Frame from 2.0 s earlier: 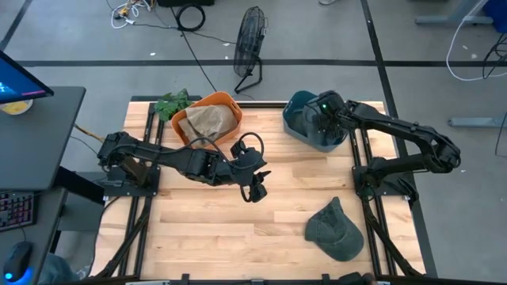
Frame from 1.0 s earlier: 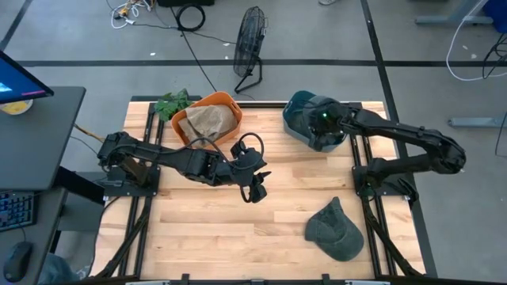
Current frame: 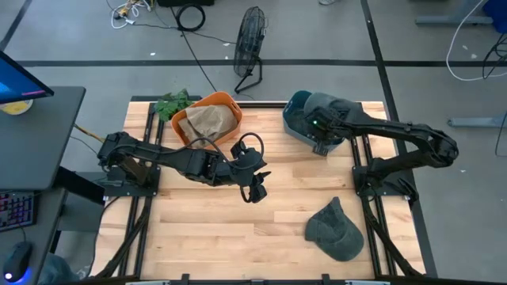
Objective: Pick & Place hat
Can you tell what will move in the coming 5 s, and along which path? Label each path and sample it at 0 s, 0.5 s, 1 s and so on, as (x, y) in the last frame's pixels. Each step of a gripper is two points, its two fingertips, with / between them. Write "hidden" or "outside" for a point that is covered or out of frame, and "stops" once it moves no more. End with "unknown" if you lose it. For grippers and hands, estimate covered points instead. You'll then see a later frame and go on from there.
dark green cap: (328, 112) (325, 116) (326, 116) (326, 116) (325, 116) (325, 117) (326, 117) (321, 118) (308, 120) (312, 122) (314, 124)
robot's right gripper: (318, 133)/(318, 133) (332, 94)/(332, 94) (341, 97)/(341, 97) (327, 101)/(327, 101) (329, 107)/(331, 103) (325, 115)/(327, 103) (328, 111)/(329, 106) (324, 111)/(324, 111) (310, 114)/(310, 114) (320, 112)/(320, 112) (316, 115)/(316, 114)

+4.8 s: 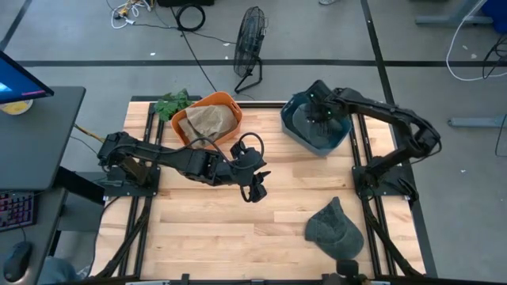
dark green cap: (335, 232) (335, 232) (335, 232) (335, 232) (335, 232) (335, 232) (335, 232) (335, 232) (328, 231) (314, 224) (306, 192)
robot's right gripper: (319, 118)/(319, 117) (315, 116)/(315, 112) (326, 123)/(327, 115) (331, 154)/(335, 147) (337, 189)/(346, 186) (343, 216)/(353, 215) (344, 225)/(354, 226) (341, 222)/(348, 222) (335, 221)/(336, 221) (320, 212)/(321, 212) (304, 180)/(304, 179)

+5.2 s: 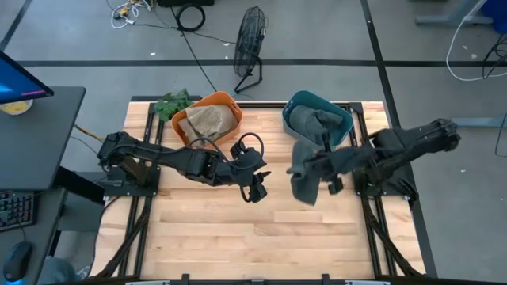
dark green cap: (305, 173) (312, 131) (320, 112) (323, 112) (322, 116) (320, 120) stops
robot's right gripper: (305, 164)/(305, 164) (311, 130)/(311, 129) (323, 112)/(322, 112) (321, 120)/(320, 120) (324, 130)/(321, 129) (328, 124)/(325, 121) (334, 129)/(332, 128) (322, 128)/(322, 127) (334, 129)/(337, 125) (330, 132)/(339, 125) (337, 129)/(338, 129)

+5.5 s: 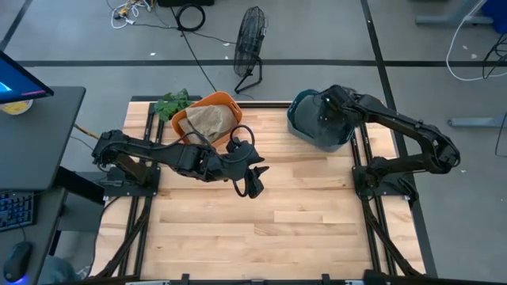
robot's left gripper: (265, 160)/(269, 167) (265, 160)/(269, 167) (265, 160)/(269, 167) (251, 154)/(254, 161) (218, 163)/(220, 171) (214, 170)/(214, 178) (204, 159)/(204, 165) (199, 159)/(199, 163) stops
robot's right gripper: (336, 112)/(336, 111) (335, 111)/(335, 110) (336, 120)/(338, 114) (338, 127)/(341, 121) (342, 143)/(341, 140) (342, 153)/(341, 151) (337, 164)/(336, 162) (332, 170)/(331, 168) (337, 173)/(336, 171) (331, 173)/(330, 171) (327, 167)/(326, 165)

